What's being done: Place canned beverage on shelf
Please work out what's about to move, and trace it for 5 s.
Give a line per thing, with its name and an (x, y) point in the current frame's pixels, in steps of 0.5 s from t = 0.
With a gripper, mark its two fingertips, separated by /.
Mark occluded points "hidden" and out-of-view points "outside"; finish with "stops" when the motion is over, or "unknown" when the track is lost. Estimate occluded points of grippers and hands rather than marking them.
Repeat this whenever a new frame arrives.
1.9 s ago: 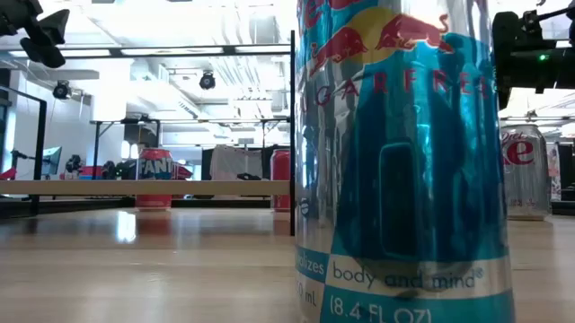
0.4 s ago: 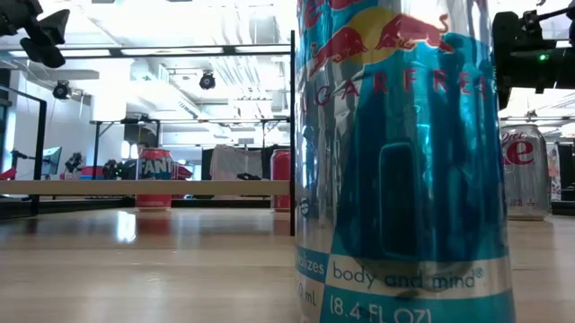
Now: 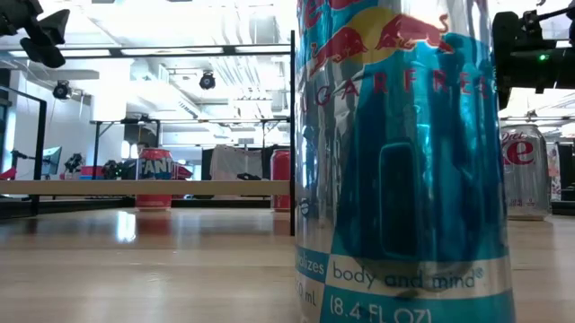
robot's left gripper: (67, 7)/outside (67, 7)/outside (67, 7)/outside (67, 7)/outside (67, 7)/outside (67, 7)/outside (67, 7)/outside (76, 9)/outside (132, 38)/(124, 2) (137, 40)/(129, 3) (156, 56)/(152, 24)

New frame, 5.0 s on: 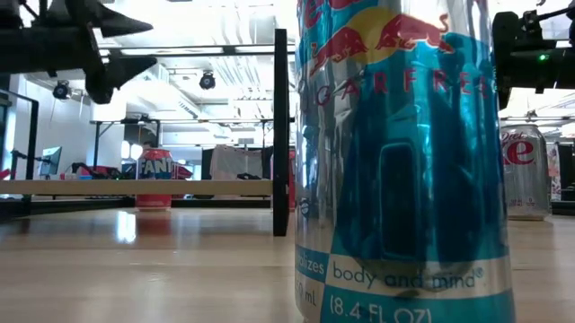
red Fanta can: (154, 179) (154, 179) (154, 179) (154, 179) (154, 179) (154, 179) (154, 179) (154, 179) (155, 179) (159, 177) (152, 162)
robot's left gripper: (156, 56)/(152, 24) (161, 37)/(159, 6) (167, 28)/outside (171, 48)/(183, 21) (140, 75)/(168, 61) (125, 115)/(160, 114) (141, 141)/(174, 138) (142, 163)/(175, 162) (146, 166)/(175, 166) (147, 166)/(175, 165) (140, 145)/(170, 143)

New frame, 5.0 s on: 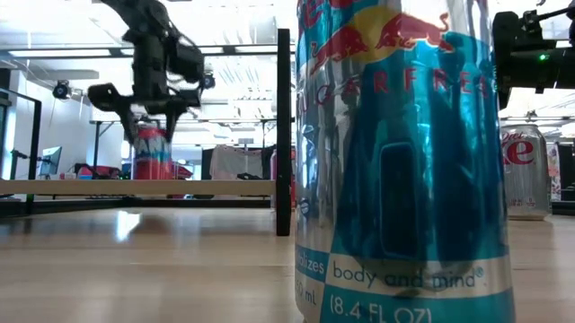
red Fanta can: (152, 162) (109, 118) (58, 123) (47, 132) (40, 134) (38, 133) (38, 133) (39, 133) (46, 133) (54, 133) (64, 133)
wooden shelf with black metal frame: (123, 161) (123, 161) (123, 161) (123, 161) (123, 161) (123, 161) (123, 161) (125, 161) (132, 161) (142, 161) (153, 161)
robot's left gripper: (140, 145)/(170, 143) (90, 100)/(127, 99) (40, 99)/(86, 104) (26, 112)/(75, 112) (16, 114)/(67, 114) (12, 111)/(69, 112) (14, 89)/(86, 89) (94, 72)/(148, 67) (197, 90)/(231, 86) (220, 109)/(247, 104) (253, 139)/(277, 133)

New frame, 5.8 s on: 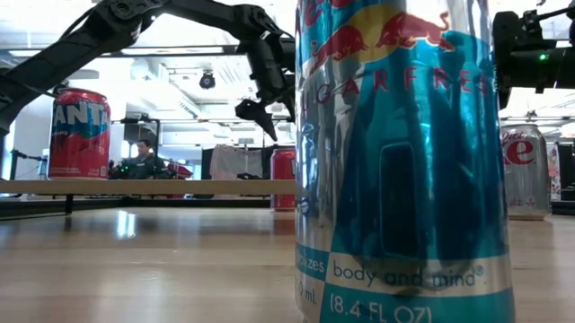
red Fanta can: (80, 134) (83, 134) (84, 134) (86, 134) (89, 134) stops
red Fanta can: (287, 180) (287, 180) (287, 180) (287, 180) (287, 180) (282, 180) (275, 179) (277, 179) (283, 179) (286, 179) (288, 179)
wooden shelf with black metal frame: (171, 161) (173, 161) (174, 161) (177, 161) (181, 161) stops
robot's left gripper: (278, 140)/(299, 129) (286, 153)/(308, 142) (279, 155)/(300, 147) (279, 156)/(302, 146) (276, 170)/(302, 162) (277, 170)/(297, 164) (267, 169)/(277, 163) (280, 169)/(274, 162) (293, 167)/(274, 164) (294, 167)/(275, 165) (295, 164)/(282, 161)

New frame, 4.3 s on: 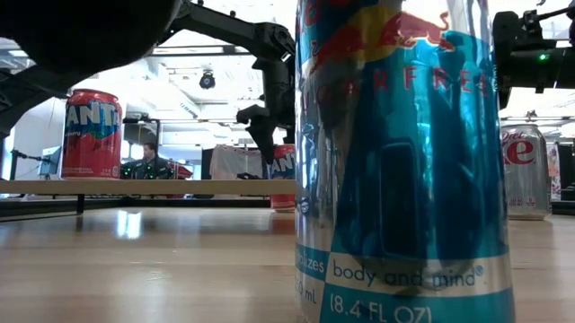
robot's left gripper: (294, 167)/(274, 166) (296, 168)/(276, 164) (291, 158)/(289, 154) (296, 157)/(305, 148) (291, 161)/(303, 152) (289, 165)/(296, 160) (292, 165)/(288, 159) (288, 165)/(290, 156) (280, 157)/(303, 150) (272, 158)/(308, 149) (266, 157)/(305, 151)

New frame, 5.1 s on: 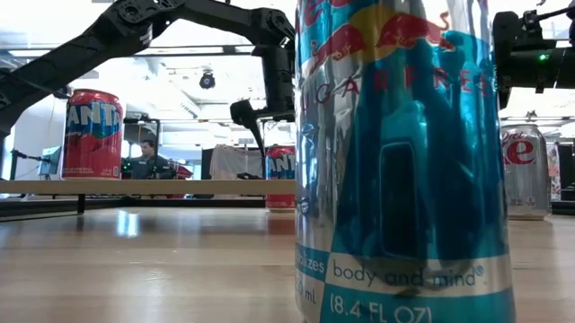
red Fanta can: (283, 179) (283, 179) (283, 179) (279, 172) (273, 149) (275, 121) (265, 109) (220, 107) (151, 106) (105, 108) (65, 111)
robot's left gripper: (267, 157)/(307, 151) (262, 160)/(303, 157) (264, 175)/(303, 174) (265, 173)/(294, 174) (256, 145)/(285, 145) (259, 118)/(289, 115) (262, 104)/(296, 99) (197, 104)/(236, 105) (132, 108)/(178, 107) (64, 107)/(117, 108) (21, 111)/(78, 111)

